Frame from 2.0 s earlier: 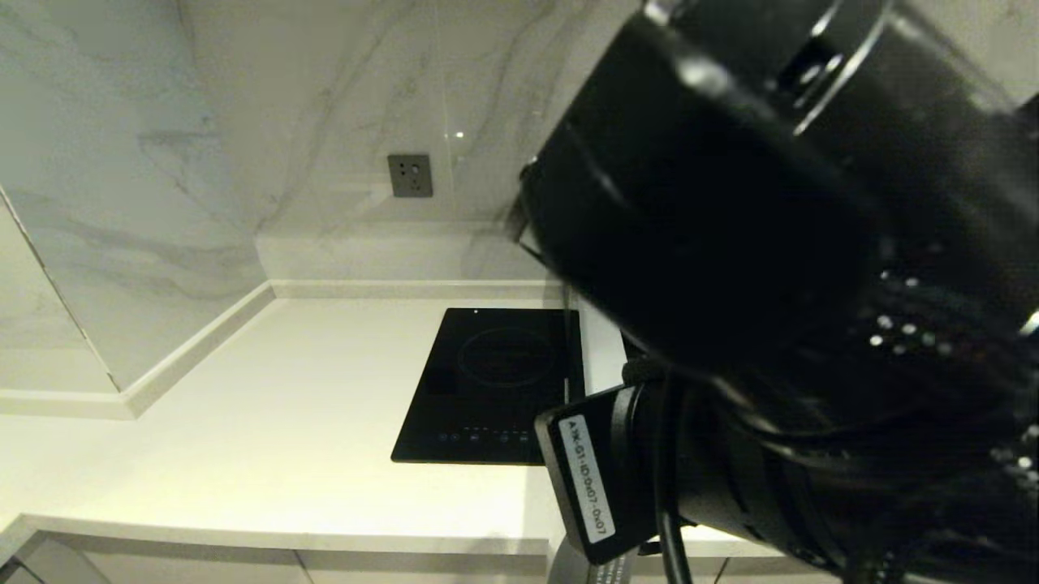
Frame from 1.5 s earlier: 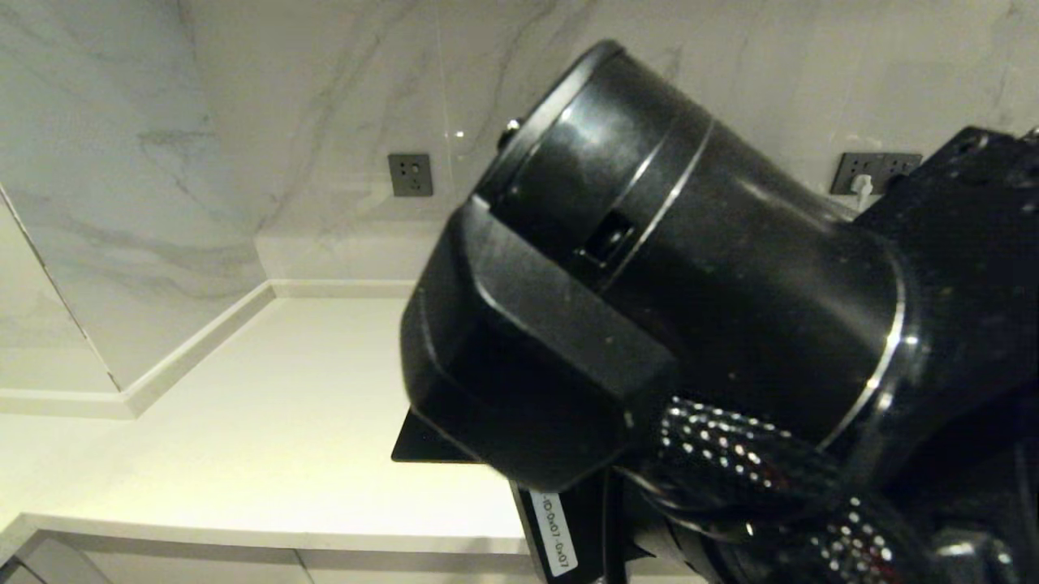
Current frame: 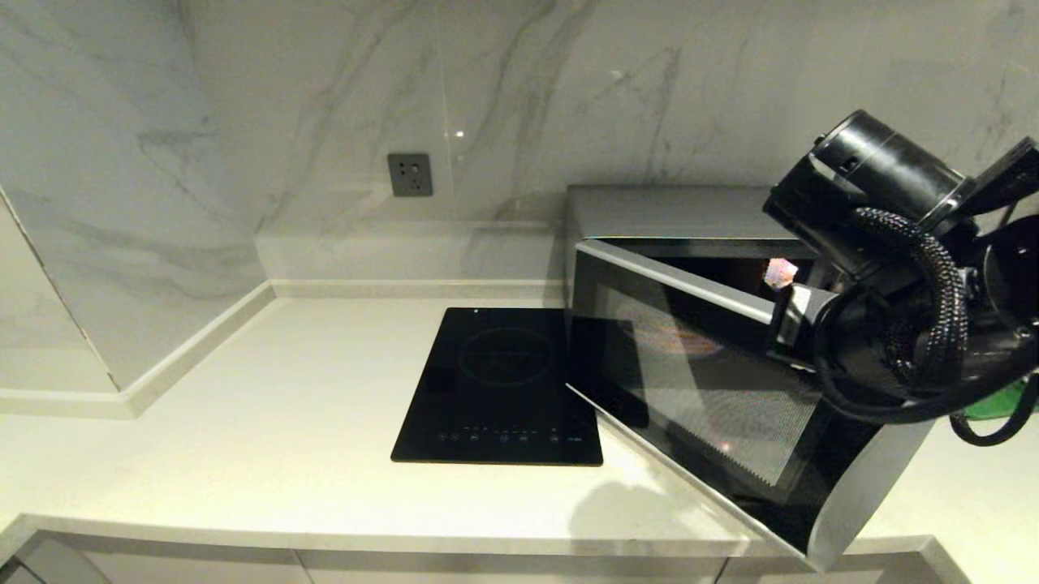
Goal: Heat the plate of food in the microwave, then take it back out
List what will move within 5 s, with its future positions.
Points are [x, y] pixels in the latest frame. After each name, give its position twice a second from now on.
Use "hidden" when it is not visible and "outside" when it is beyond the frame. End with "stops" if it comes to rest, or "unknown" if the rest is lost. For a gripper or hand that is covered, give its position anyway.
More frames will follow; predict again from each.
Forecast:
silver and black microwave door: [742, 388] [735, 348] [729, 333] [727, 329] [726, 328] [724, 325] stops
robot's right gripper: [826, 358] [886, 360] [904, 323] [856, 273] [880, 290] [889, 287] [883, 274] [872, 268] [869, 264] [862, 263] [919, 283]

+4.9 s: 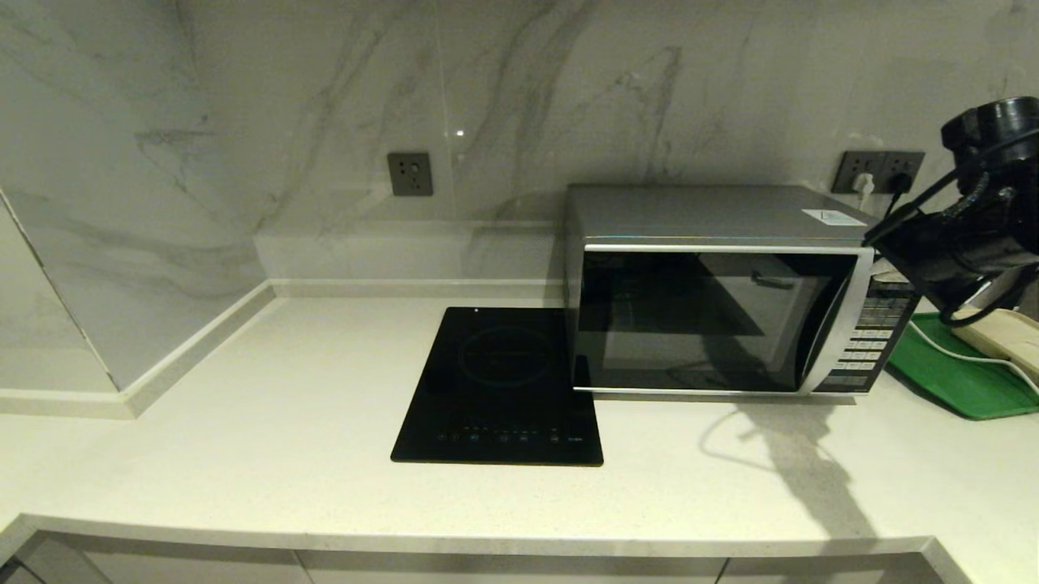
robot's right gripper: [895, 271] [1000, 380] [997, 473] [944, 453] [905, 430] [886, 410] [865, 400] [859, 393] stops

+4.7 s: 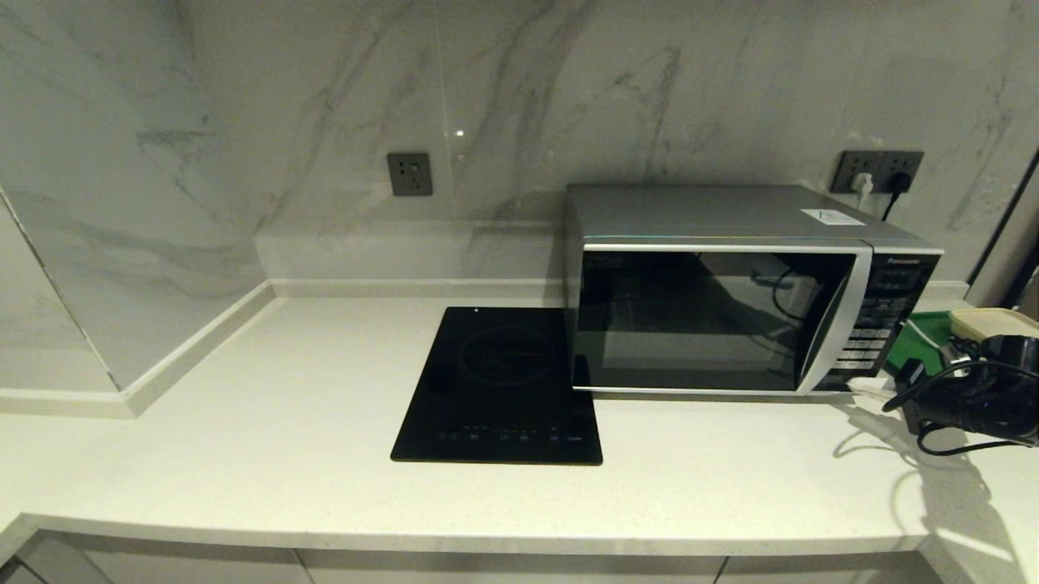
robot's right gripper: [863, 387] [863, 388] [867, 409] [932, 415] outside outside stops

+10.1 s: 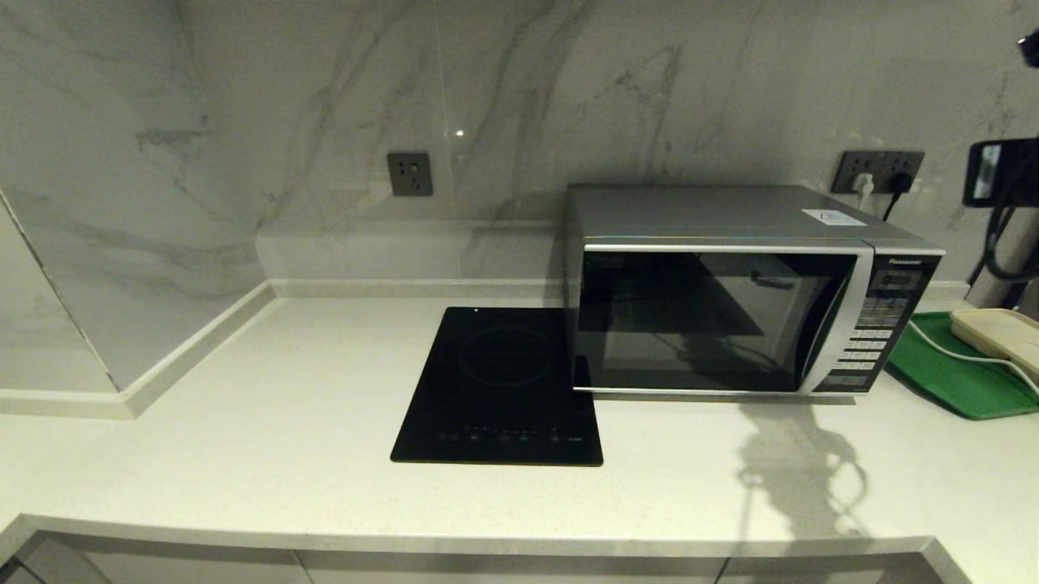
robot's right gripper: [1018, 176] [940, 288] [874, 368] [845, 381] [831, 378] [840, 362] [849, 346] [859, 340] [876, 346] [884, 354] [892, 365]

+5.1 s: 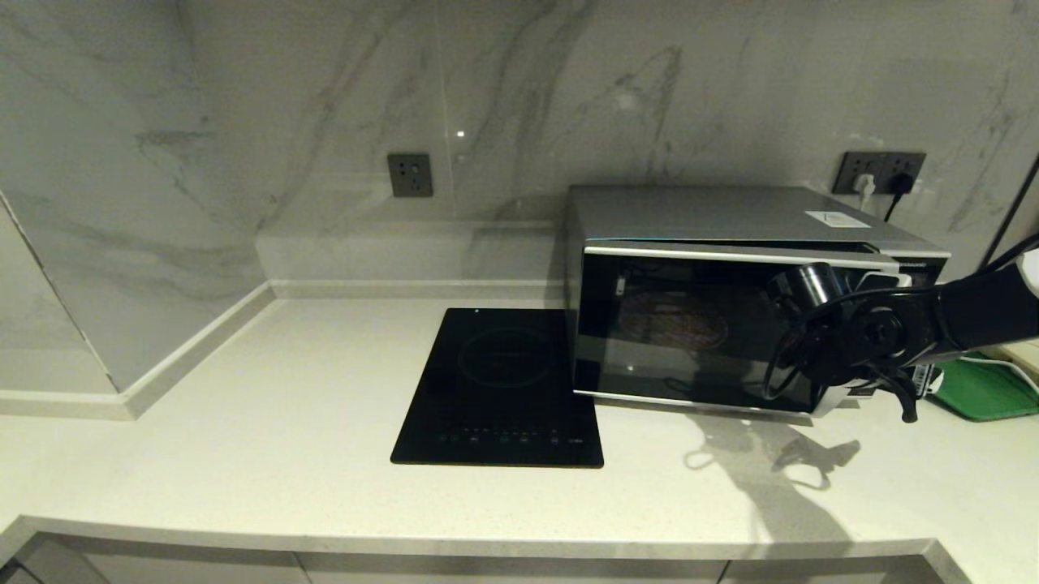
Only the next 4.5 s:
silver and black microwave door: [729, 329] [732, 332] [732, 333] [732, 333] [732, 333] [732, 333] [733, 334] [741, 343] [753, 360] [757, 386]
robot's right gripper: [891, 364] [873, 375] [890, 387] [922, 288] [864, 207] [880, 221] [889, 247] [883, 270] [925, 297] [960, 345]

